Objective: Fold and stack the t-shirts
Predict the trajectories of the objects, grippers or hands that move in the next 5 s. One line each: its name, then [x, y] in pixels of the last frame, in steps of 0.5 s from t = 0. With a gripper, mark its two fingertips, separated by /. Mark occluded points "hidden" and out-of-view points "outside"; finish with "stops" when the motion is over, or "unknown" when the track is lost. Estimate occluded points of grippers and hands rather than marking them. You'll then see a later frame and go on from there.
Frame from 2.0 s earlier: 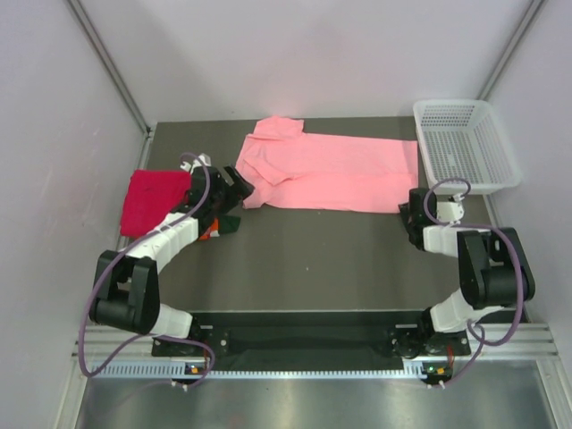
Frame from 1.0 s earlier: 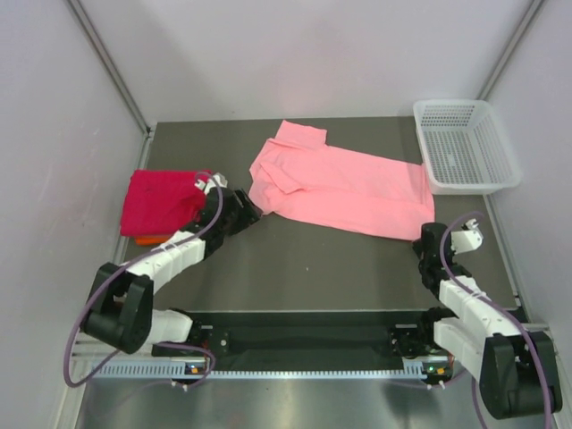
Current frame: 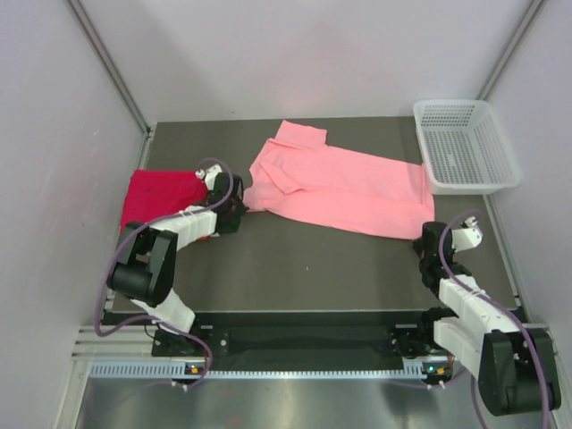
pink t-shirt: [337, 186] [333, 189] [333, 189] [333, 189] [333, 189] [334, 188] [324, 175] [306, 168] [306, 205] [326, 125] [318, 151]
robot's left gripper: [240, 209]/[240, 209] [213, 211]/[229, 201] [237, 223]/[254, 212] [251, 228]/[262, 218] [246, 222]/[251, 217] [246, 213]/[246, 213] [233, 187]/[233, 187] [189, 126]/[189, 126] [196, 114]/[197, 114] [211, 85]/[211, 85] [224, 138]/[225, 138]
robot's right gripper: [424, 238]/[424, 238] [426, 238]/[426, 238] [426, 238]/[426, 238] [426, 238]/[426, 238] [426, 238]/[426, 238] [426, 238]/[426, 238] [428, 206]/[428, 206] [459, 166]/[459, 166] [450, 145]/[450, 145] [442, 101]/[442, 101] [409, 160]/[409, 160]

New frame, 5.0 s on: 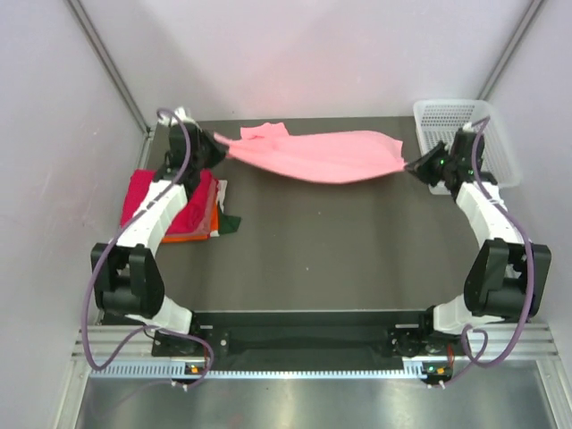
pink t-shirt: [317, 154] [309, 192] [313, 212] [313, 223] stops
robot's left gripper: [225, 147]/[225, 147] [220, 207]/[220, 207] [223, 247]/[224, 247] [210, 263]/[230, 244] [220, 220]/[240, 202] [237, 187]/[257, 173] [239, 158]/[258, 148] [248, 159]/[263, 152] [262, 157]/[262, 157] [244, 154]/[244, 154] [243, 154]/[243, 154]
robot's right gripper: [407, 167]/[407, 167] [408, 224]/[408, 224] [423, 245]/[423, 245] [429, 234]/[446, 253] [418, 206]/[438, 218] [388, 183]/[410, 189] [391, 184]/[410, 189] [396, 186]/[411, 190] [395, 191]/[409, 195] [394, 186]/[408, 190] [391, 179]/[406, 182]

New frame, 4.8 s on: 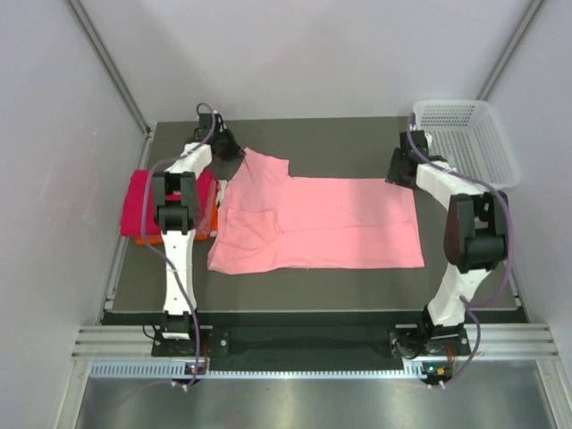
robot's left gripper: [243, 154]/[243, 154] [242, 155]/[242, 155] [242, 155]/[242, 155] [244, 155]/[244, 155] [245, 143]/[245, 143] [246, 145]/[246, 145] [243, 149]/[243, 149] [248, 151]/[248, 151] [245, 157]/[245, 157] [243, 173]/[243, 173] [234, 214]/[234, 214]
robot's right gripper: [393, 182]/[407, 185] [395, 179]/[409, 183] [394, 178]/[407, 182] [401, 181]/[401, 181] [398, 164]/[398, 164] [396, 160]/[396, 160] [401, 168]/[401, 168] [404, 172]/[404, 172] [405, 177]/[405, 177] [410, 183]/[410, 183] [413, 203]/[415, 204]

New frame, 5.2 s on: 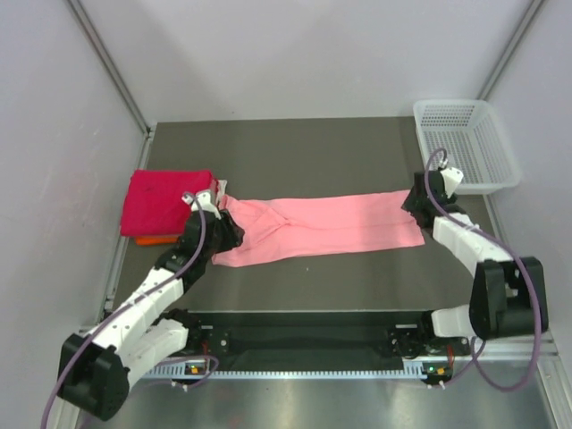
robot's left gripper: [230, 234]/[243, 231] [233, 216]/[250, 210] [240, 214]/[253, 206] [230, 221]/[242, 213] [229, 221]/[241, 213] [228, 221]/[240, 213] [228, 221]/[240, 213] [228, 221]/[240, 213] [227, 221]/[240, 213] [226, 220]/[239, 212] [232, 229]/[245, 221]
robot's right gripper: [413, 204]/[431, 213] [336, 201]/[349, 203] [290, 213]/[302, 212] [270, 210]/[280, 209] [274, 221]/[274, 220] [288, 249]/[293, 248] [274, 234]/[284, 231] [255, 238]/[266, 233] [271, 261]/[280, 255] [284, 257]/[289, 255] [283, 254]/[287, 254]

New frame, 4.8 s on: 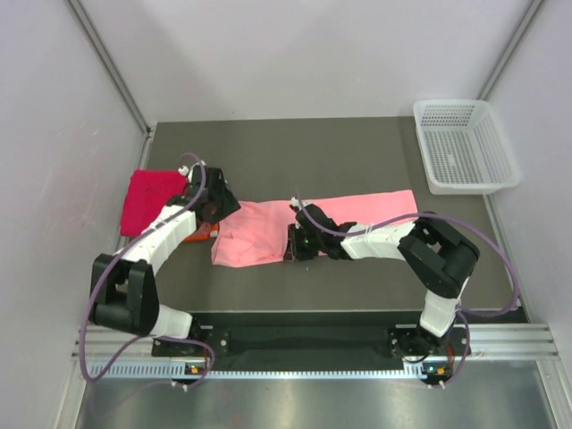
robot's left gripper: [225, 216]/[238, 208] [247, 252]/[254, 247] [243, 252]/[250, 248] [243, 252]/[249, 248] [242, 252]/[249, 248] [240, 252]/[247, 248] [237, 252]/[244, 248] [241, 252]/[249, 247] [242, 254]/[249, 250] [240, 254]/[249, 249] [230, 250]/[245, 240]
robot's right gripper: [285, 257]/[287, 257] [284, 252]/[288, 251] [284, 248]/[290, 248] [285, 247]/[291, 246] [283, 250]/[286, 250] [289, 248]/[290, 248] [305, 241]/[312, 241] [293, 244]/[300, 244] [287, 249]/[290, 249] [292, 243]/[299, 243] [339, 231]/[347, 232]

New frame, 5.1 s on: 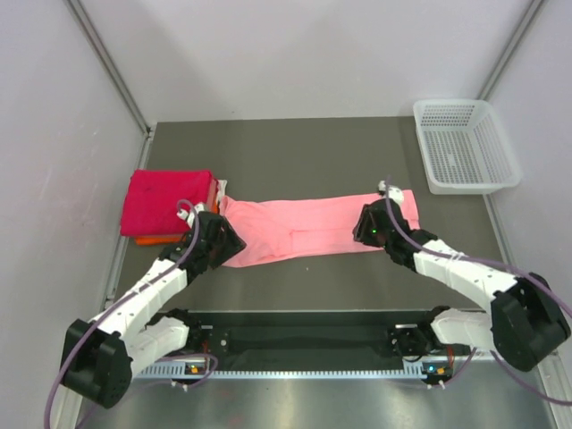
pink t-shirt: [315, 228] [315, 228] [315, 227] [317, 226] [325, 221] [316, 216] [300, 211] stops
robot's left gripper: [228, 255]/[244, 244] [227, 271]/[243, 256] [235, 260]/[246, 244] [243, 245]/[249, 236] [263, 213]/[265, 210] [284, 169]/[286, 167] [274, 151]/[275, 149] [265, 144]/[280, 132] [232, 160]/[251, 145] [255, 225]/[274, 219] [268, 272]/[282, 268]
robot's right gripper: [355, 230]/[366, 232] [398, 230]/[420, 244] [404, 239]/[418, 250] [408, 235]/[408, 235] [387, 248]/[387, 248] [317, 277]/[319, 277] [301, 235]/[321, 237] [323, 224]/[344, 225] [334, 231]/[353, 231] [343, 259]/[354, 259] [340, 275]/[349, 275]

